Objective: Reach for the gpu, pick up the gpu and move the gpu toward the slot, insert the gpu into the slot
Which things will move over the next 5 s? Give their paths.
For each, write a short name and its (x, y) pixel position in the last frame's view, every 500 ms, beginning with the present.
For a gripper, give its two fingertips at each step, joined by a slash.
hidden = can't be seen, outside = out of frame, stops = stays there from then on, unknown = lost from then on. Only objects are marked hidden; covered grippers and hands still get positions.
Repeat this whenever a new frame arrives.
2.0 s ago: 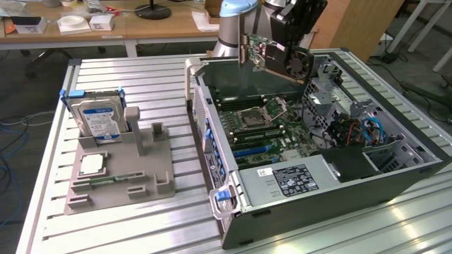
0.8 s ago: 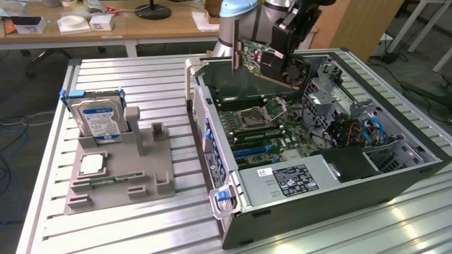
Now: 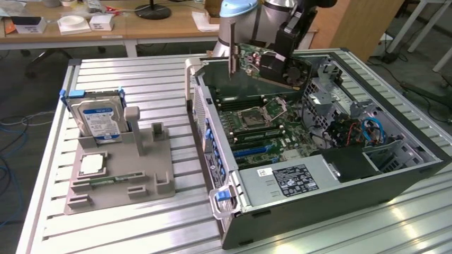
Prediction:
graphics card: (269, 67) (267, 69) (267, 71) (266, 72) (266, 74) (265, 76) (265, 78) (264, 79) (264, 81) (263, 83) (263, 87)
gripper: (279, 66)/(276, 71) (279, 68)/(276, 72) (278, 69)/(276, 74) (278, 71)/(277, 75) (277, 72)/(277, 77) (277, 74)/(277, 79) (277, 75)/(278, 80) (277, 78)/(277, 83) (277, 80)/(277, 85) (276, 83)/(277, 88) (275, 86)/(276, 91)

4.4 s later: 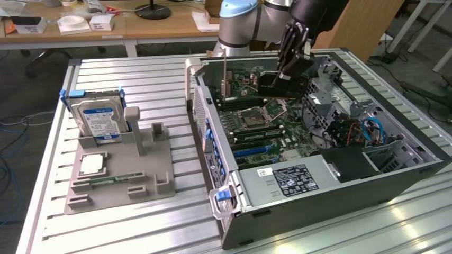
graphics card: (263, 83) (263, 86) (263, 90) (262, 94) (262, 98) (263, 101) (263, 103) (264, 106) (265, 109) (265, 112) (265, 116)
gripper: (276, 82)/(277, 87) (275, 85)/(276, 91) (275, 89)/(277, 94) (274, 92)/(276, 97) (273, 96)/(276, 102) (272, 98)/(274, 104) (275, 98)/(278, 103) (277, 101)/(280, 106) (276, 105)/(280, 110) (276, 108)/(279, 114) (275, 111)/(279, 117)

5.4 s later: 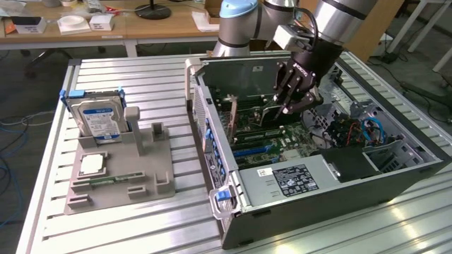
graphics card: (265, 119) (264, 122) (264, 124) (263, 126) (263, 129) (262, 132) (260, 134) (259, 135) (258, 136) stops
gripper: (275, 114)/(278, 119) (273, 117)/(277, 122) (272, 120)/(276, 125) (271, 122)/(275, 128) (270, 125)/(274, 131) (269, 128)/(273, 133) (268, 130)/(272, 136) (266, 132)/(270, 138) (265, 133)/(268, 138) stops

